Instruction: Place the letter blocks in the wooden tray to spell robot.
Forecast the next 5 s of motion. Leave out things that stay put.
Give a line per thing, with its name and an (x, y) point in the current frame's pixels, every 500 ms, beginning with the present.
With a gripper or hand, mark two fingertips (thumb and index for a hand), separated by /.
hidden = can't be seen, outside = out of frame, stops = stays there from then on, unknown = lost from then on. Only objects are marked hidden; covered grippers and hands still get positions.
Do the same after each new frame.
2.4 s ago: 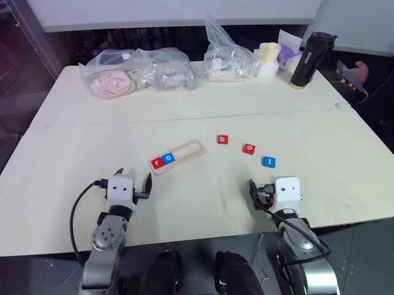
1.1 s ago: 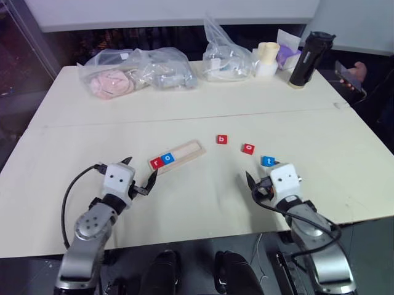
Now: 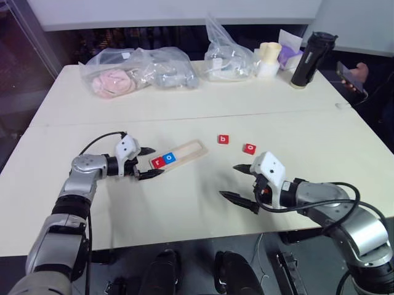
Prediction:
wooden tray: (179, 157) (180, 156) (187, 165) (200, 182) (209, 196) (208, 196) (208, 197) (207, 199) (208, 199) (206, 198) (204, 198)
red letter r block: (158, 162) (160, 161) (167, 168) (179, 182) (189, 194) (188, 195) (188, 197) (188, 192) (188, 193) (186, 193) (184, 193)
blue letter o block: (169, 158) (170, 157) (178, 165) (192, 181) (202, 194) (201, 194) (201, 195) (201, 194) (200, 195) (199, 194) (197, 194)
left gripper: (156, 151)/(165, 170) (161, 153)/(169, 173) (168, 160)/(175, 181) (181, 174)/(184, 196) (191, 185)/(192, 209) (189, 186)/(192, 210) (188, 185)/(193, 213) (183, 180)/(189, 208) (181, 183)/(186, 212) (170, 172)/(175, 200) (169, 169)/(176, 199)
right gripper: (219, 192)/(233, 167) (217, 191)/(232, 167) (219, 189)/(234, 165) (221, 188)/(236, 163) (223, 186)/(238, 162) (223, 186)/(238, 163) (222, 186)/(238, 162) (221, 188)/(236, 164) (220, 184)/(235, 160) (216, 158)/(234, 138) (214, 149)/(227, 130)
human hand on the left: (358, 63)/(343, 81) (360, 66)/(343, 83) (358, 68)/(343, 83) (355, 70)/(342, 82) (352, 71)/(342, 82) (350, 71)/(341, 82) (350, 71)/(341, 82) (350, 70)/(341, 81) (348, 70)/(341, 80) (344, 69)/(338, 79) (339, 68)/(334, 78)

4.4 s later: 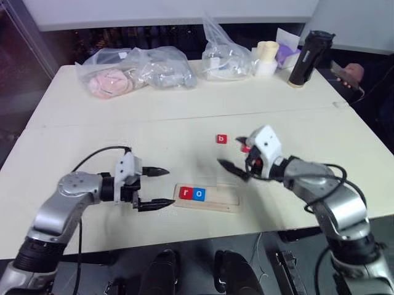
red letter b block: (222, 139) (219, 139) (217, 138) (219, 138) (238, 146) (261, 179) (267, 189) (268, 189) (268, 189) (265, 188) (232, 187)
left gripper: (170, 172)/(175, 200) (169, 169)/(176, 199) (169, 167)/(178, 197) (173, 165)/(182, 195) (178, 165)/(185, 196) (180, 170)/(185, 202) (181, 171)/(185, 202) (179, 176)/(183, 208) (177, 176)/(181, 208) stops
right gripper: (217, 159)/(235, 139) (214, 150)/(228, 131) (212, 144)/(223, 128) (214, 143)/(222, 132) (234, 152)/(240, 141) (257, 185)/(264, 173) (259, 198)/(271, 175) (270, 202)/(275, 174) (267, 203)/(268, 176) (263, 196)/(264, 180) (231, 195)/(232, 180)
human hand on the left: (345, 69)/(338, 79) (340, 68)/(335, 79) (336, 67)/(331, 78) (333, 66)/(328, 78) (336, 66)/(333, 77) (338, 65)/(334, 76) (340, 66)/(336, 78) (339, 67)/(334, 78) stops

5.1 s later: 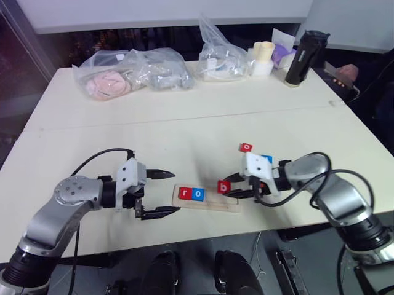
red letter b block: (224, 187) (219, 190) (213, 194) (210, 196) stops
red letter o block: (246, 148) (245, 148) (245, 148) (245, 148) (244, 148) (244, 147) (251, 157) (260, 170) (267, 185) (269, 191) (268, 191)
left gripper: (175, 176)/(181, 208) (176, 176)/(182, 209) (177, 177)/(183, 210) (178, 177)/(184, 210) (180, 177)/(186, 210) (183, 176)/(189, 210) (184, 177)/(190, 210) stops
right gripper: (223, 195)/(224, 179) (217, 201)/(218, 180) (211, 207)/(211, 181) (207, 209)/(208, 180) (224, 171)/(238, 150) (233, 155)/(249, 138) (243, 163)/(256, 148) (254, 175)/(264, 162) (262, 190)/(269, 179) (262, 196)/(274, 173) (270, 204)/(270, 175)

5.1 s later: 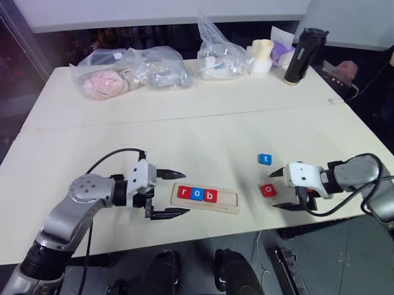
red letter o block: (268, 191) (267, 190) (258, 189) (232, 191) (224, 197) (226, 196) (227, 196) (224, 197) stops
right gripper: (272, 205)/(268, 176) (268, 200)/(264, 180) (259, 196)/(255, 183) (232, 199)/(231, 184) (223, 204)/(224, 189) (225, 204)/(227, 188) (226, 204)/(228, 189) (222, 204)/(224, 189) (223, 204)/(224, 189) (223, 211)/(226, 183) (231, 212)/(237, 184)
human hand on the right: outside outside outside outside outside (379, 71)/(379, 64) (389, 58)/(377, 61) outside outside outside outside

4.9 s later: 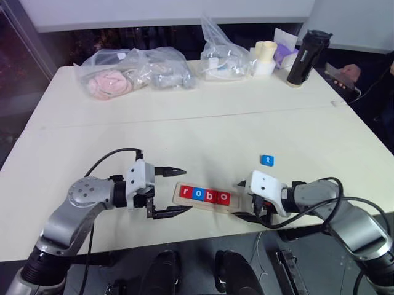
blue letter t block: (268, 161) (268, 161) (269, 161) (270, 162) (271, 164) (279, 185) (278, 191) (275, 191) (277, 192) (276, 190) (261, 190)
right gripper: (231, 213)/(237, 184) (230, 211)/(237, 183) (250, 163)/(268, 148) (260, 162)/(275, 150) (266, 167)/(275, 158) (273, 190)/(282, 178) (271, 195)/(286, 177) (279, 208)/(282, 178) (278, 207)/(277, 179) (273, 198)/(273, 181) (258, 197)/(258, 183)

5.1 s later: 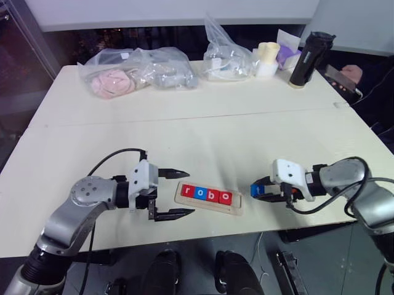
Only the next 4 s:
blue letter t block: (257, 191) (254, 194) (246, 195) (239, 196) (237, 197) (233, 198) stops
left gripper: (190, 175)/(195, 210) (190, 175)/(196, 210) (191, 174)/(197, 209) (192, 173)/(198, 208) (192, 173)/(198, 208) (191, 173)/(198, 208) (188, 172)/(195, 206) (184, 171)/(191, 204) (179, 169)/(187, 202)
right gripper: (254, 197)/(254, 183) (251, 200)/(251, 186) (243, 202)/(243, 188) (236, 203)/(237, 188) (233, 205)/(234, 190) (230, 205)/(230, 191) (234, 203)/(237, 184) (241, 201)/(247, 176) (248, 201)/(257, 173)

